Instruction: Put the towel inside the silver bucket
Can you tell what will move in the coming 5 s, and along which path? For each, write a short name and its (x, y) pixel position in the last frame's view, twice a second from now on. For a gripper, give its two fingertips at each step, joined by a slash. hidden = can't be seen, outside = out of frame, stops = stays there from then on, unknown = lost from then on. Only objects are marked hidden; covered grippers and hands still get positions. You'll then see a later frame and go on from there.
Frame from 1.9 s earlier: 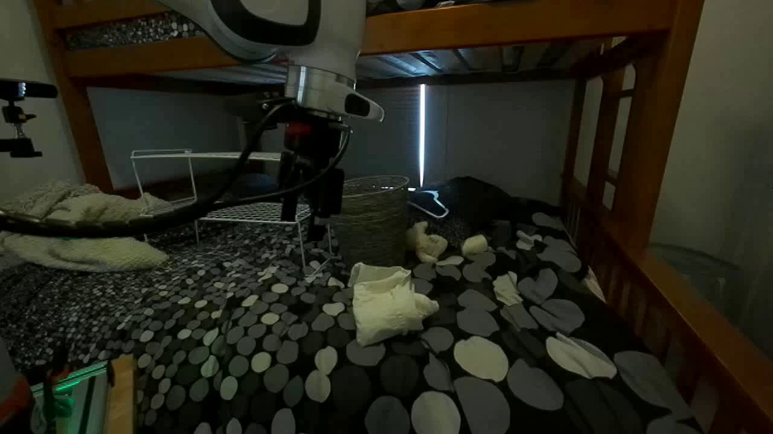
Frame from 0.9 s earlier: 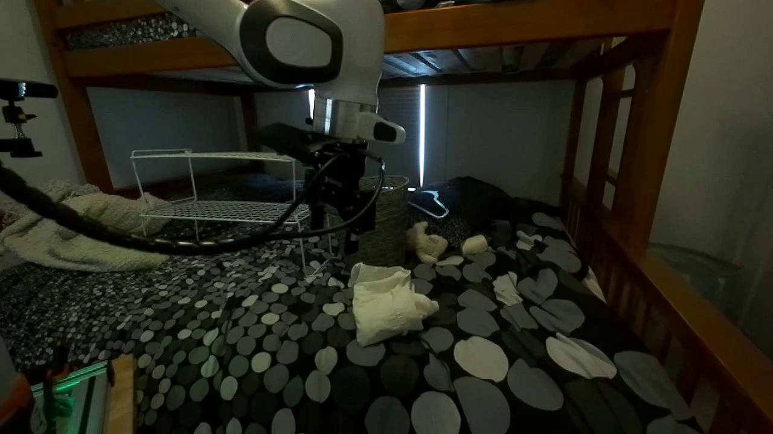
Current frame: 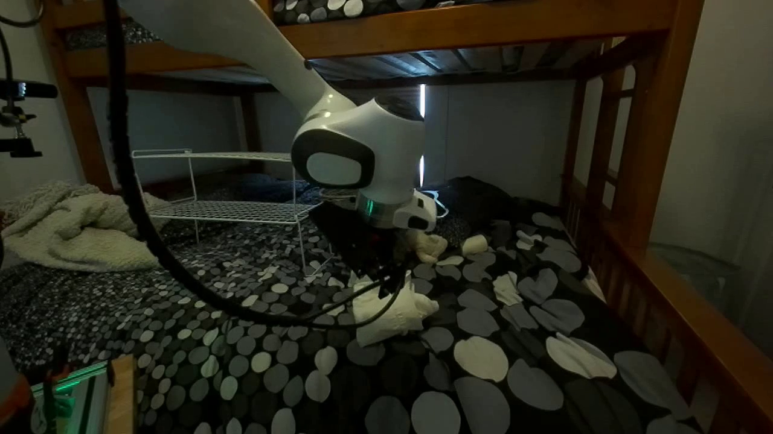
white towel: (388, 303) (388, 303) (388, 303) (388, 303) (388, 303) (388, 303) (387, 302) (384, 295) (385, 279) (395, 257) (404, 240)
gripper: (382, 296)/(356, 267) (388, 313)/(366, 280) (389, 312)/(367, 280) (402, 329)/(381, 295) (409, 334)/(389, 300) (399, 329)/(383, 295) (398, 323)/(387, 299) (394, 307)/(391, 302) (390, 277)/(387, 273) (400, 237)/(396, 234) (410, 206)/(405, 204)

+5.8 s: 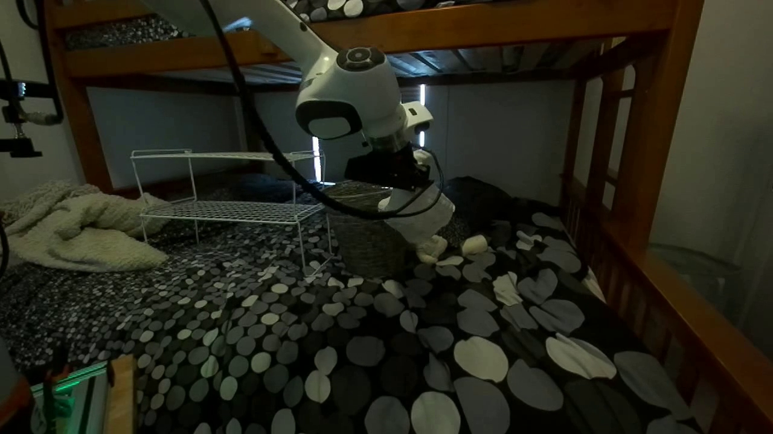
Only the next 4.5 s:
white towel: (417, 212) (400, 188) (382, 163) (373, 164) (369, 183) (368, 204) (369, 227) (370, 237) stops
gripper: (411, 191)/(406, 190) (414, 144)/(409, 146) (384, 123)/(379, 124) (375, 154)/(370, 155) (373, 172)/(368, 173) (377, 164)/(357, 169) (374, 164)/(343, 166) (373, 151)/(341, 149) (387, 142)/(356, 139) (389, 140)/(358, 137)

